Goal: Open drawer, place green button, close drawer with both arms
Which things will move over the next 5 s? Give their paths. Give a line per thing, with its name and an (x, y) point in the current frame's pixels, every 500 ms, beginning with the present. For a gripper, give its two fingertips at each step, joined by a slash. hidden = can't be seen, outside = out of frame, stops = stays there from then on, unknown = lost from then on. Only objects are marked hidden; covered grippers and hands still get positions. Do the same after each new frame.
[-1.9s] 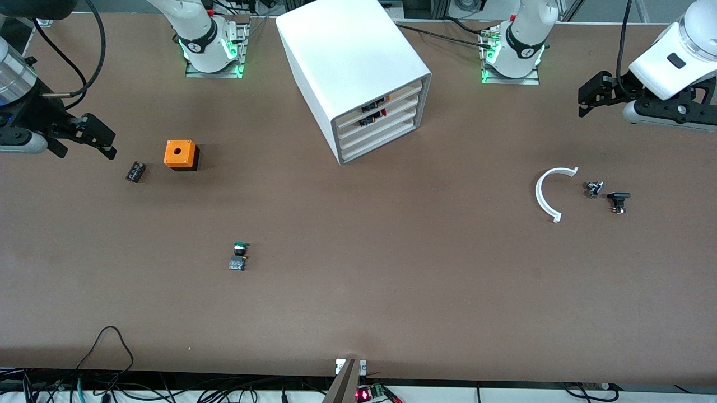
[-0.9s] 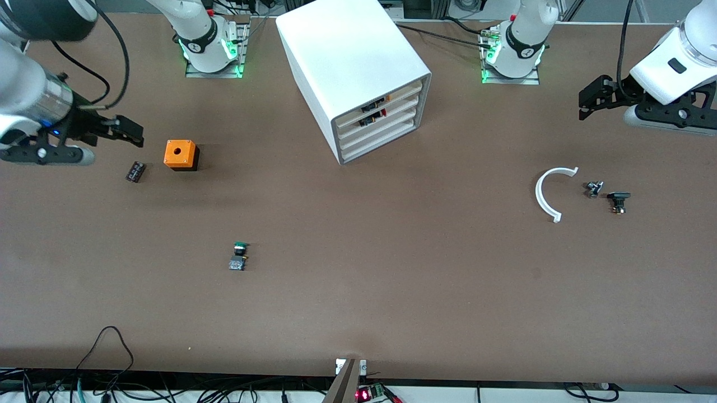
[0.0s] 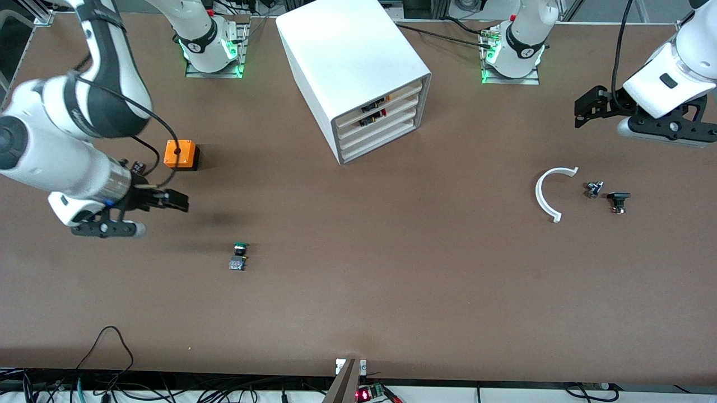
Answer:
green push button: (239, 256) (239, 256) (239, 256) (239, 256) (239, 256) (239, 256) (237, 253) (239, 246) (264, 234) (292, 221) (320, 202)
white drawer: (360, 111) (360, 111) (360, 111) (360, 111) (360, 111) (360, 111) (360, 111) (360, 111) (360, 111) (363, 116) (380, 135)
robot's left gripper: (577, 124)/(624, 130) (571, 124)/(618, 132) (552, 129)/(597, 138) (471, 136)/(503, 151) (431, 142)/(449, 160) (418, 137)/(426, 153) (411, 131)/(414, 141) (399, 119)/(401, 129) (393, 117)/(394, 122) (395, 123)/(395, 125) (410, 147)/(411, 149)
robot's right gripper: (150, 208)/(186, 209) (181, 244)/(214, 246) (202, 260)/(233, 261) (219, 261)/(248, 261) (226, 261)/(249, 261) (232, 263)/(244, 263) (228, 263)/(240, 264) (232, 251)/(245, 254) (254, 237)/(266, 245) (276, 221)/(287, 232) (304, 203)/(313, 215)

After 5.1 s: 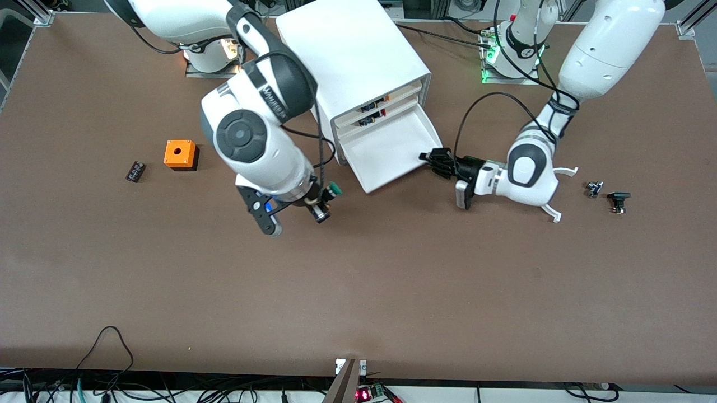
green push button: (326, 198) (371, 179) (402, 170) (405, 174) (409, 177) (411, 180) (411, 180) (411, 180) (411, 180) (411, 180) (405, 174)
white drawer: (383, 140) (393, 154) (394, 156) (394, 156) (394, 156) (394, 156) (394, 156) (394, 156) (394, 156) (394, 156) (388, 149)
robot's left gripper: (418, 155)/(418, 157) (429, 170)/(430, 172) (442, 177)/(447, 190) (471, 176)/(488, 190) (503, 170)/(527, 183) (524, 177)/(555, 184) (520, 183)/(552, 182) (463, 195)/(494, 187) (423, 195)/(452, 186) (414, 201)/(442, 193) (405, 190)/(433, 182)
robot's right gripper: (314, 198)/(322, 211) (360, 180)/(368, 193) (391, 171)/(399, 183) (403, 171)/(410, 182) (404, 175)/(410, 186) (402, 174)/(411, 193) (387, 179)/(402, 206) (332, 199)/(361, 219) (254, 218)/(289, 233) (180, 226)/(217, 240) (123, 215)/(163, 223)

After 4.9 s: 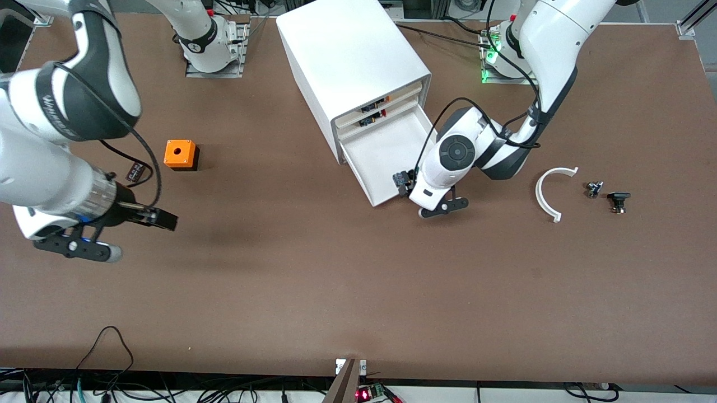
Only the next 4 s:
green push button: (407, 177) (396, 160) (386, 143) (378, 130) stops
white drawer: (390, 151) (379, 137) (368, 122) (360, 111) stops
robot's left gripper: (407, 194)/(435, 186) (392, 168)/(420, 163) (382, 151)/(411, 147) (377, 144)/(405, 141) (374, 141)/(402, 137) (374, 143)/(402, 139) (413, 170)/(444, 165) (490, 187)/(528, 191) (527, 184)/(569, 190)
robot's right gripper: (133, 217)/(173, 226) (94, 201)/(136, 206) (79, 157)/(121, 162) (79, 140)/(120, 144) (65, 134)/(109, 138) (69, 149)/(112, 153) stops

